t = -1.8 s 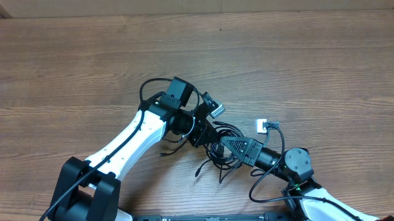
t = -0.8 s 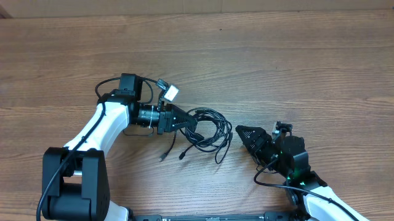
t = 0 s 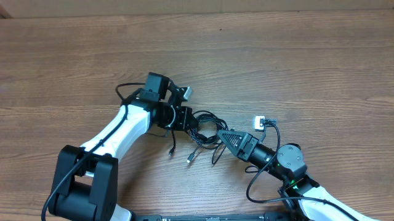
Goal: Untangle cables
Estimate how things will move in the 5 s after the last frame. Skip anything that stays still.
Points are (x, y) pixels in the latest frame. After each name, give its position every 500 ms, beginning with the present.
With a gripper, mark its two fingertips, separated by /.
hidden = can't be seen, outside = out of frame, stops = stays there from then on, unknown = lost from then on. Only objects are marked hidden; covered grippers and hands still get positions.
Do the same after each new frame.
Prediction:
tangled black cables: (204, 131) (207, 136) (213, 140) (216, 142) (216, 143) (214, 138) (213, 137) (212, 144) (203, 111) stops
robot's left gripper: (197, 124)/(197, 124) (203, 128)/(204, 128) (213, 134)/(213, 134) (216, 136)/(216, 136) (210, 140)/(210, 140) (195, 131)/(195, 131) (203, 141)/(203, 141) (206, 153)/(206, 153) (191, 114)/(195, 116) (159, 123)/(185, 119) (172, 101)/(192, 101)
robot's right gripper: (219, 132)/(223, 134) (220, 129)/(223, 135) (219, 129)/(221, 135) (219, 129)/(219, 129) (217, 134)/(217, 134) (218, 125)/(218, 125) (232, 111)/(232, 111) (250, 114)/(250, 118) (240, 115)/(245, 135) stops

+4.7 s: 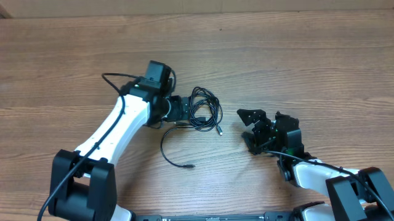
tangled black cables: (201, 114) (201, 114) (200, 113) (195, 108) (191, 97) (195, 104) (200, 112) (209, 115) (204, 108) (210, 112) (220, 114)
robot's left gripper: (165, 117)/(190, 113) (175, 93)/(193, 95) (182, 94)/(195, 97) (187, 101)/(187, 101) (177, 82)/(177, 82) (179, 91)/(180, 91) (193, 103)/(193, 103) (211, 104)/(211, 104) (199, 99)/(199, 99) (204, 103)/(205, 103) (213, 112)/(214, 112)
robot's right gripper: (239, 114)/(245, 135) (240, 114)/(245, 135) (240, 115)/(245, 135) (234, 119)/(242, 135) (224, 125)/(232, 132) (207, 131)/(218, 138) (212, 116)/(224, 127) (223, 123)/(238, 137) (216, 124)/(234, 132) (211, 123)/(229, 123) (224, 114)/(225, 114)

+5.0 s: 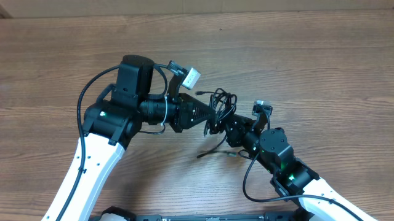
tangled black cables: (220, 114) (201, 121) (201, 125) (213, 116) (218, 113) (219, 116) (223, 113) (225, 106) (228, 105) (226, 108) (224, 110)
robot's left gripper: (213, 112)/(214, 112) (178, 103)/(178, 103) (170, 109)/(184, 107) (173, 115)/(192, 109) (197, 120)/(208, 116) (209, 126)/(210, 126) (215, 120)/(215, 120) (217, 110)/(217, 110) (215, 120)/(215, 120) (208, 126)/(215, 123) (211, 121)/(215, 118)
robot's right gripper: (224, 114)/(225, 114) (214, 125)/(214, 125) (215, 128)/(215, 128) (228, 121)/(228, 121) (228, 122)/(228, 122) (228, 126)/(228, 126) (233, 126)/(233, 126) (234, 115)/(234, 115) (241, 116)/(241, 116) (238, 117)/(238, 117) (232, 120)/(232, 120)

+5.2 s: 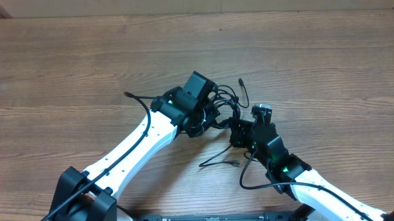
tangled black cables: (223, 111) (225, 111) (224, 110) (218, 117) (214, 122) (214, 124) (212, 126) (216, 129) (221, 133) (226, 139) (231, 143)
robot's left gripper: (212, 120)/(213, 120) (219, 118)/(219, 117) (215, 120)/(216, 120) (216, 109)/(216, 109) (216, 95)/(217, 95) (205, 115)/(205, 115) (177, 116)/(187, 115) (195, 113)/(195, 113) (148, 90)/(148, 90) (146, 100)/(154, 96) (181, 106)/(205, 104)
robot's right gripper: (232, 120)/(232, 120) (236, 122)/(236, 122) (235, 118)/(235, 118) (218, 128)/(218, 128) (218, 135)/(218, 135) (227, 136)/(227, 136) (219, 134)/(219, 134) (218, 140)/(218, 140) (246, 144)/(250, 145) (213, 139)/(223, 135) (227, 138)/(251, 138)

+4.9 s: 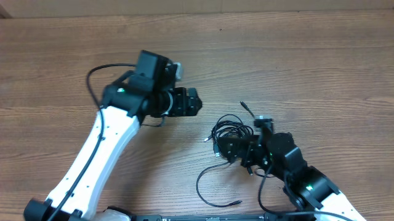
tangled black cables: (231, 143) (231, 143) (231, 143) (220, 130) (209, 118) (209, 118) (211, 119) (196, 117) (185, 110) (188, 122) (202, 127)
robot's left gripper: (177, 106)/(201, 104) (215, 114)/(234, 113) (243, 138)/(246, 138) (213, 103)/(213, 103) (176, 102)/(205, 94) (190, 115)/(204, 107) (199, 124)/(199, 124) (179, 115)/(179, 115) (167, 107)/(168, 107) (177, 115)/(178, 115) (199, 122)/(200, 122)
robot's right gripper: (220, 140)/(242, 137) (263, 129)/(289, 140) (269, 135)/(296, 148) (263, 136)/(286, 151) (256, 136)/(279, 150) (245, 140)/(270, 155) (240, 140)/(265, 155) (237, 137)/(262, 151) (223, 128)/(244, 138) (209, 123)/(226, 128) (214, 114)/(228, 118)

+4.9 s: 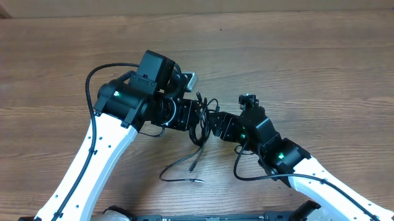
tangled black cables: (200, 127) (209, 126) (203, 122) (207, 119) (216, 121) (225, 123) (230, 124) (233, 124) stops
robot's left gripper: (198, 120)/(198, 120) (206, 128)/(207, 128) (209, 123)/(209, 124) (208, 132)/(208, 132) (196, 130)/(196, 130) (159, 102)/(159, 102) (115, 95)/(115, 95) (121, 98)/(133, 92) (132, 99)/(144, 93) (132, 101)/(160, 88) (132, 99)/(161, 86)
robot's right gripper: (211, 116)/(226, 120) (220, 107)/(234, 111) (208, 102)/(223, 105) (221, 90)/(236, 95) (263, 95)/(277, 105) (288, 104)/(301, 117) (296, 109)/(309, 123) (266, 106)/(278, 118) (257, 90)/(259, 92) (245, 86)/(245, 86) (240, 87)/(252, 94)

